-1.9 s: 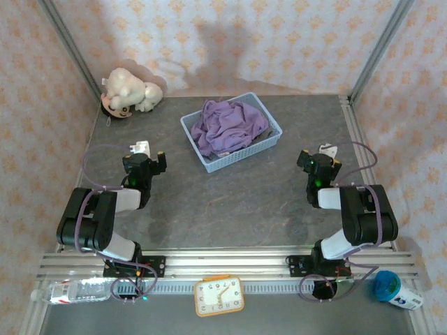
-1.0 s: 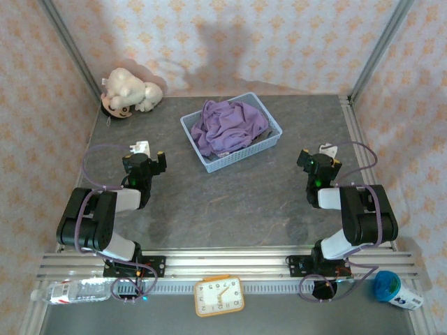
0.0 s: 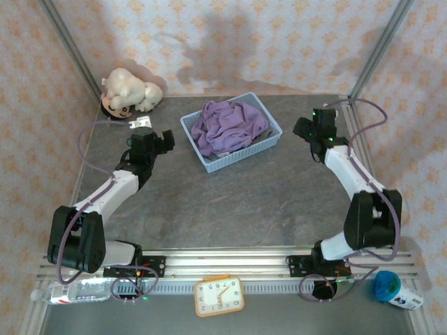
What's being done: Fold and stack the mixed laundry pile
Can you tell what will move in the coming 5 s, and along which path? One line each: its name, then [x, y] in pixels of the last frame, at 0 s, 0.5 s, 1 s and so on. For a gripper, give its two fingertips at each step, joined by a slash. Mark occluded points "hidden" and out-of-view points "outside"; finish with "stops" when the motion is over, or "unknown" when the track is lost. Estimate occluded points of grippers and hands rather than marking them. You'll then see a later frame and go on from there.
light blue plastic basket: [231, 131] [234, 131] [244, 131] [304, 133] [308, 133] [311, 133] [312, 133] [312, 133] [312, 133] [312, 133] [319, 133]
purple printed T-shirt: [228, 127] [231, 127] [242, 128] [300, 129] [306, 129] [307, 129] [307, 128] [290, 116] [241, 122] [205, 158] [205, 159]
dark grey garment: [232, 132] [235, 132] [245, 132] [303, 133] [308, 132] [310, 132] [312, 131] [312, 131] [312, 131] [312, 131] [318, 131]
robot's left gripper: [141, 137]/[165, 132] [161, 155]/[184, 147] [162, 160]/[184, 152] [168, 156]/[190, 148] [173, 154]/[196, 147] [172, 156]/[195, 149] [175, 157]/[197, 150] [171, 150]/[194, 142] [153, 145]/[174, 132] [148, 151]/[169, 138] [168, 162]/[189, 152]
robot's right gripper: [301, 126]/[319, 134] [275, 131]/[288, 140] [288, 132]/[299, 140] [329, 121]/[343, 132] [253, 134]/[266, 139] [280, 130]/[293, 135] [308, 124]/[312, 126] [310, 91]/[310, 91] [242, 75]/[242, 75] [231, 125]/[244, 129] [264, 127]/[277, 126]

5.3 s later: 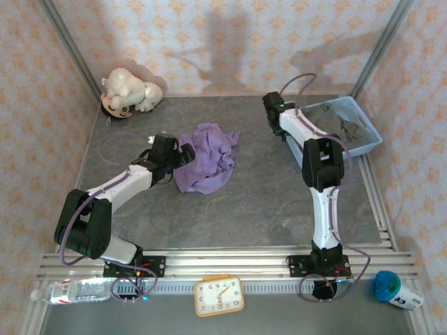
purple printed T-shirt: [205, 159] [205, 159] [205, 159] [207, 159] [215, 156] [220, 155] [222, 148] [226, 143] [234, 154] stops
robot's left gripper: [168, 162]/[189, 152] [173, 161]/[192, 153] [191, 175]/[193, 174] [179, 135]/[179, 135] [190, 161]/[206, 159] [190, 177]/[198, 176] [191, 160]/[191, 160] [171, 109]/[171, 109] [164, 139]/[189, 136] [162, 159]/[185, 154] [169, 159]/[183, 154]
robot's right gripper: [286, 131]/[298, 130] [250, 131]/[266, 133] [226, 147]/[228, 148] [239, 124]/[239, 124] [246, 124]/[246, 124] [252, 132]/[252, 132] [257, 131]/[257, 131] [266, 84]/[266, 84] [274, 132]/[280, 133] [229, 134]/[243, 134] [223, 137]/[234, 138]

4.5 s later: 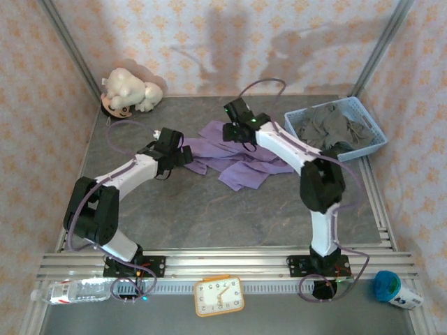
purple printed T-shirt: [236, 155] [234, 153] [232, 151] [220, 137] [210, 123] [218, 139] [216, 151] [211, 146] [211, 145] [211, 142] [211, 142]
robot's left gripper: [162, 160]/[185, 154] [169, 159]/[183, 154] [175, 153]/[175, 153] [158, 123]/[158, 123] [113, 95]/[113, 95] [132, 91]/[132, 91] [137, 121]/[161, 115] [151, 146]/[168, 140] [156, 174]/[170, 165] [162, 167]/[182, 155] [170, 161]/[190, 149]
robot's right gripper: [229, 134]/[244, 134] [223, 137]/[234, 137] [241, 127]/[241, 127] [261, 88]/[261, 88] [310, 68]/[310, 68] [288, 55]/[288, 55] [263, 94]/[276, 101] [257, 131]/[270, 136] [253, 137]/[265, 142] [256, 125]/[268, 131] [259, 177]/[267, 179]

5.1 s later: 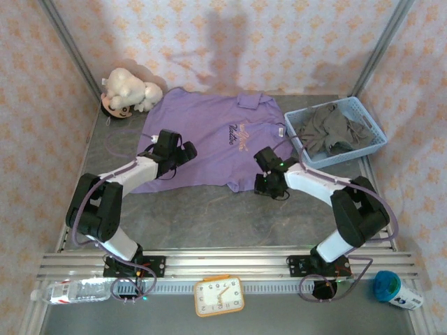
purple printed T-shirt: [211, 142] [211, 142] [212, 143] [213, 144] [214, 146] [215, 147] [217, 148] [219, 149] [223, 153] stops
robot's left gripper: [171, 162]/[191, 151] [170, 166]/[190, 155] [168, 168]/[188, 158] [169, 166]/[189, 156] [168, 164]/[189, 155] [155, 172]/[177, 162] [160, 180]/[181, 169] [133, 186]/[153, 171] [134, 195]/[148, 183] [139, 203]/[151, 193] [142, 203]/[144, 202]
robot's right gripper: [259, 190]/[266, 192] [258, 194]/[264, 195] [267, 191]/[267, 191] [287, 200]/[291, 201] [268, 193]/[274, 195] [272, 191]/[281, 195] [281, 200]/[295, 207] [286, 212]/[298, 219] [291, 213]/[292, 213] [288, 210]/[288, 210] [290, 207]/[290, 207]

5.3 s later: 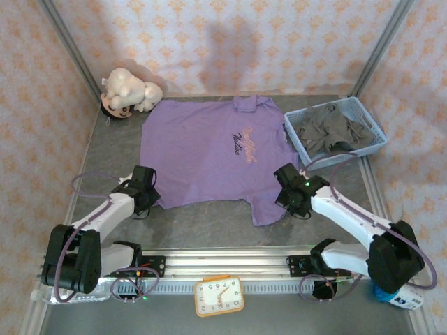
purple printed T-shirt: [218, 155] [215, 142] [217, 136] [217, 136] [208, 145] [200, 154] [200, 154] [200, 154] [201, 154] [203, 154] [211, 161]
robot's left gripper: [147, 199]/[147, 199] [142, 159]/[142, 159] [137, 143]/[149, 132] [156, 152]/[167, 144] [154, 163]/[163, 155] [135, 183]/[145, 174] [136, 180]/[145, 173] [136, 180]/[144, 173] [137, 180]/[149, 170] [163, 175]/[176, 167] [172, 190]/[184, 182]
robot's right gripper: [289, 204]/[289, 204] [286, 147]/[286, 147] [271, 112]/[285, 119] [270, 143]/[278, 146] [261, 157]/[269, 161] [262, 176]/[273, 180] [279, 188]/[286, 192] [283, 186]/[283, 186] [288, 175]/[296, 178] [262, 171]/[269, 174] [276, 182]/[282, 186]

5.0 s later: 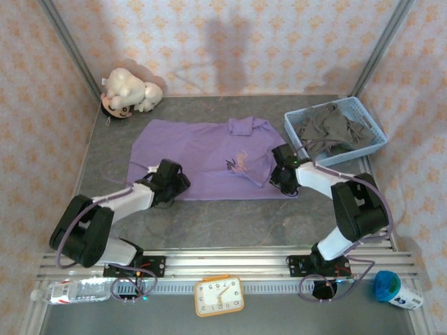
purple printed T-shirt: [211, 161] [216, 168] [216, 168] [216, 167] [216, 168] [219, 172] stops
robot's left gripper: [172, 191]/[184, 183] [165, 186]/[185, 172] [170, 190]/[189, 178] [169, 191]/[189, 179] [162, 190]/[184, 179] [161, 196]/[183, 186] [160, 172]/[182, 160] [162, 161]/[182, 153] [162, 168]/[182, 160] [157, 165]/[179, 157] [147, 133]/[162, 126]
robot's right gripper: [276, 182]/[282, 186] [264, 187]/[275, 192] [263, 188]/[265, 189] [252, 160]/[252, 160] [249, 155]/[261, 159] [264, 176]/[275, 180] [261, 152]/[274, 158] [256, 140]/[265, 145] [261, 134]/[261, 134] [265, 124]/[265, 124] [263, 124]/[263, 124]

